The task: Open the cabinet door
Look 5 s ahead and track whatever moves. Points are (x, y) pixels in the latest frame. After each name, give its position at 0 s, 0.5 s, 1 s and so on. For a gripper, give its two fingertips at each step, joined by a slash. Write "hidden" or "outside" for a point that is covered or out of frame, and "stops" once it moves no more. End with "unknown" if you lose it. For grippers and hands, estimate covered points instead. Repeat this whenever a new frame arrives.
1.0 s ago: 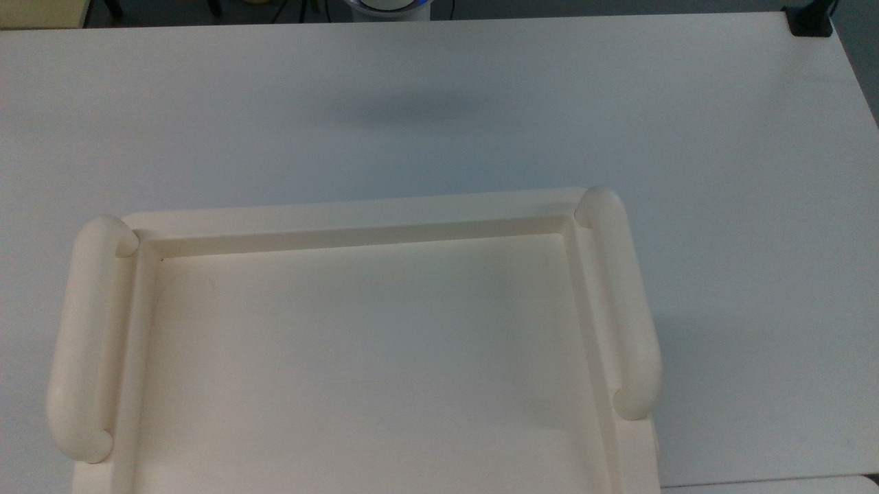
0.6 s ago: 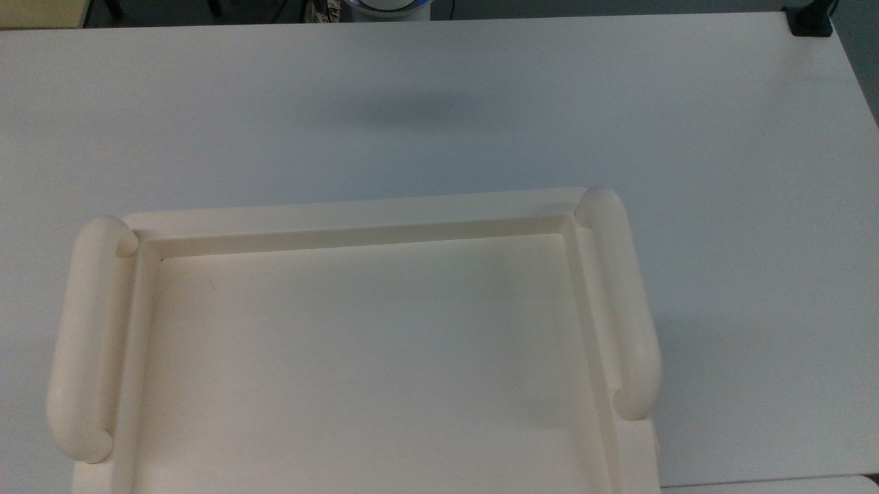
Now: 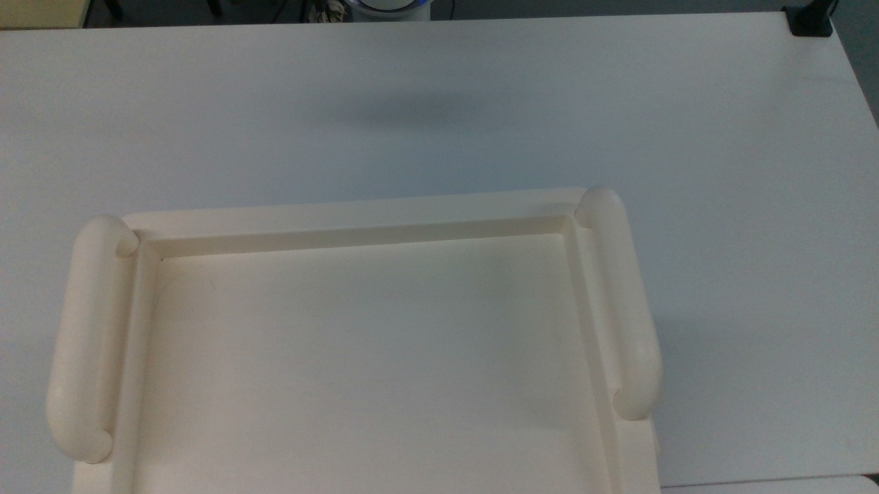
cream cabinet door: hidden hidden hidden hidden hidden hidden hidden hidden (376, 222) (337, 180) (292, 158)
gripper: (258, 22)/(331, 24) (262, 23)/(335, 25) (259, 53)/(337, 53) (326, 144)/(413, 137) (423, 212)/(516, 196) (472, 254)/(562, 239) (498, 268)/(527, 264) (509, 264)/(524, 262) (487, 194)/(502, 192) (400, 108)/(428, 106) (317, 21)/(393, 15)

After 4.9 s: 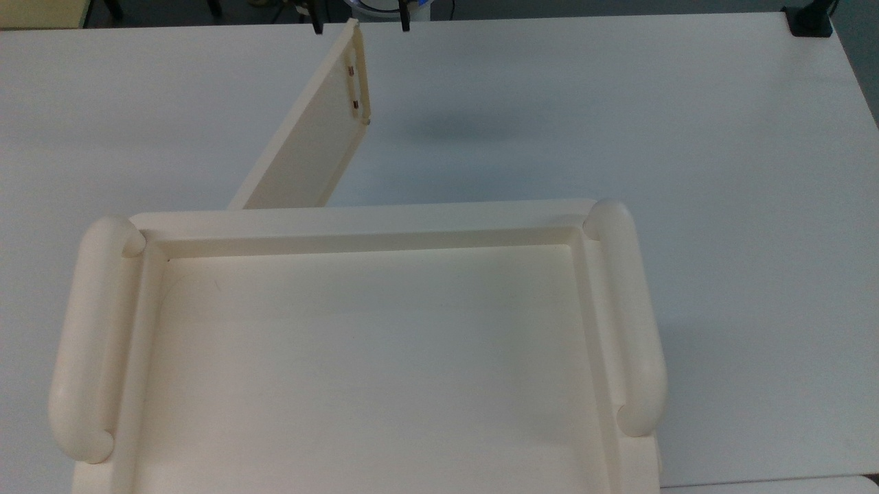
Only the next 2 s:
cream cabinet door: (301, 161) (261, 151) (243, 150) (233, 150) (233, 150)
gripper: (334, 41)/(410, 35) (304, 1)/outside (291, 8)/(365, 4) (294, 15)/(367, 10) (293, 19)/(366, 15)

